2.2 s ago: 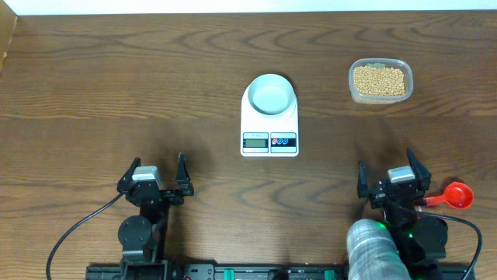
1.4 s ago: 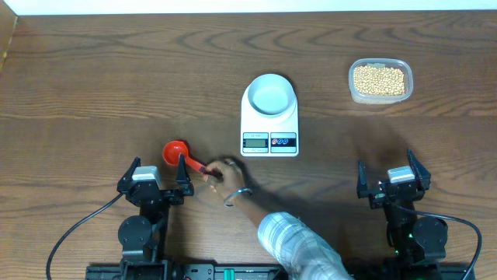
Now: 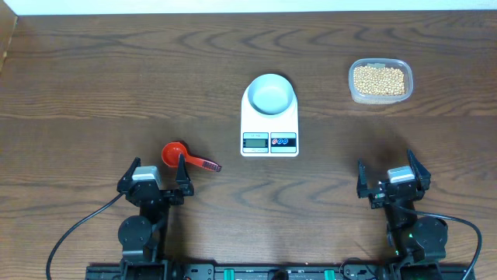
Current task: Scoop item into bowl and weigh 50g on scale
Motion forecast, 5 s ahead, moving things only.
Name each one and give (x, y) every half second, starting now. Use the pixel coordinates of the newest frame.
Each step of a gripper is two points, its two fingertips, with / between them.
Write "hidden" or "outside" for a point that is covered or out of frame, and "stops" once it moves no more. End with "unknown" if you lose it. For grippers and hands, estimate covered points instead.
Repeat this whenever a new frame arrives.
robot's left gripper: (140, 159)/(181, 157) (140, 159)/(181, 157) (140, 159)/(181, 157) (140, 159)/(181, 157) (140, 159)/(181, 157) (140, 159)/(181, 157) (140, 159)/(181, 157) (137, 158)/(178, 156) (132, 158)/(173, 153) (127, 151)/(169, 144) (124, 141)/(163, 125)

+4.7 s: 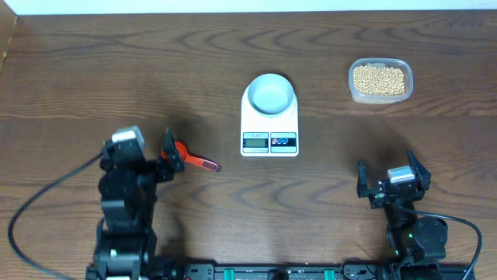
red measuring scoop: (186, 157) (186, 157) (186, 157) (186, 157) (186, 157) (186, 157) (186, 157) (186, 157) (185, 158) (184, 154) (179, 132)
robot's left gripper: (128, 139)/(170, 132) (118, 141)/(155, 119) (122, 146)/(158, 123) (142, 154)/(162, 125) (155, 171)/(166, 146) (158, 171)/(166, 153) (161, 168)/(167, 155) (165, 172)/(171, 161) (169, 165)/(169, 164) (169, 164)/(169, 163) (160, 133)/(160, 132)

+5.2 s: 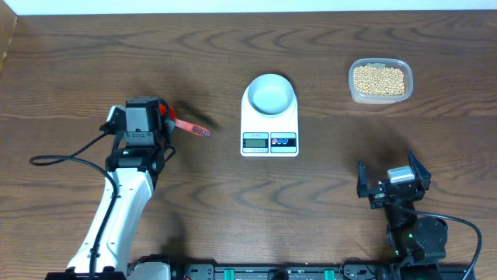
red measuring scoop: (175, 121) (159, 117) (174, 115) (188, 114) (208, 116) (215, 117) (221, 115) (236, 107) (254, 108) (264, 111) (266, 116)
robot's left gripper: (156, 124)/(156, 123) (139, 122)/(139, 121) (152, 121)/(152, 120) (171, 119)/(172, 118) (193, 118)/(194, 117) (199, 119)/(199, 118) (206, 112)/(206, 112) (222, 105)/(223, 104) (241, 104)/(242, 103) (253, 109)/(253, 109) (254, 116)/(255, 115)
robot's right gripper: (360, 160)/(405, 151) (360, 160)/(405, 151) (360, 160)/(404, 151) (361, 153)/(407, 143) (348, 143)/(391, 128) (336, 151)/(372, 132) (339, 142)/(365, 131) (327, 125)/(339, 122) (299, 135)/(310, 128) (280, 128)/(287, 121) (280, 129)/(284, 125)

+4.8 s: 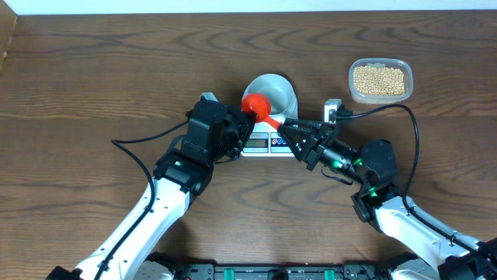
red measuring scoop: (266, 115) (267, 116) (267, 117) (267, 117) (267, 117) (268, 116) (272, 114) (280, 109) (294, 97) (309, 83) (326, 80)
robot's left gripper: (253, 115)/(253, 114) (254, 116)/(255, 115) (255, 116)/(256, 115) (255, 116)/(256, 115) (255, 116)/(256, 115) (255, 116)/(256, 115) (254, 120)/(258, 112) (251, 114)/(258, 109) (235, 105)/(249, 98) (201, 123)/(232, 106) (201, 123)/(232, 106)
robot's right gripper: (280, 128)/(285, 123) (280, 130)/(282, 128) (280, 129)/(280, 129) (281, 129)/(281, 129) (280, 130)/(281, 129) (281, 129)/(281, 129) (286, 126)/(286, 126) (295, 119)/(295, 119) (308, 111)/(308, 111) (323, 94)/(323, 94) (342, 93)/(342, 93)

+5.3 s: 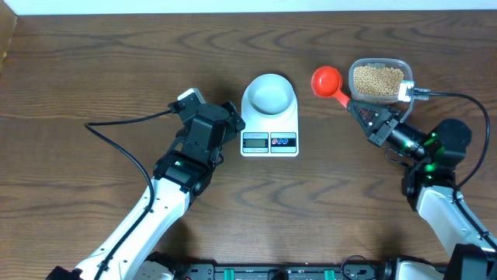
red measuring scoop: (335, 90) (332, 101) (338, 96) (344, 88) (347, 86) (350, 84) stops
robot's left gripper: (200, 123)/(231, 105) (213, 115)/(214, 114) (239, 110)/(240, 110) (261, 119)/(262, 120) (273, 138)/(274, 138) (275, 139)/(276, 139) (276, 137)/(277, 138) (274, 138)/(275, 138) (274, 138)/(275, 139) (275, 139)/(276, 140) (278, 142)/(279, 143)
robot's right gripper: (349, 104)/(349, 104) (347, 113)/(347, 113) (351, 106)/(351, 106) (356, 101)/(356, 101) (358, 99)/(358, 99) (360, 97)/(360, 97) stops

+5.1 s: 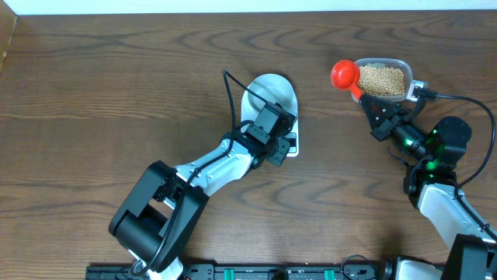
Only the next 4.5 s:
red measuring scoop: (353, 84) (353, 84) (353, 84) (353, 84) (354, 84) (358, 81) (364, 79) (365, 79) (365, 79) (374, 78)
robot's right gripper: (362, 97)/(362, 97) (363, 97)/(363, 97) (363, 97)/(363, 97) (363, 97)/(363, 97) (363, 97)/(363, 97) (367, 94)/(367, 94) (372, 92)/(372, 92) (372, 92)/(372, 92) (372, 92)/(372, 92) (381, 91)/(381, 91)

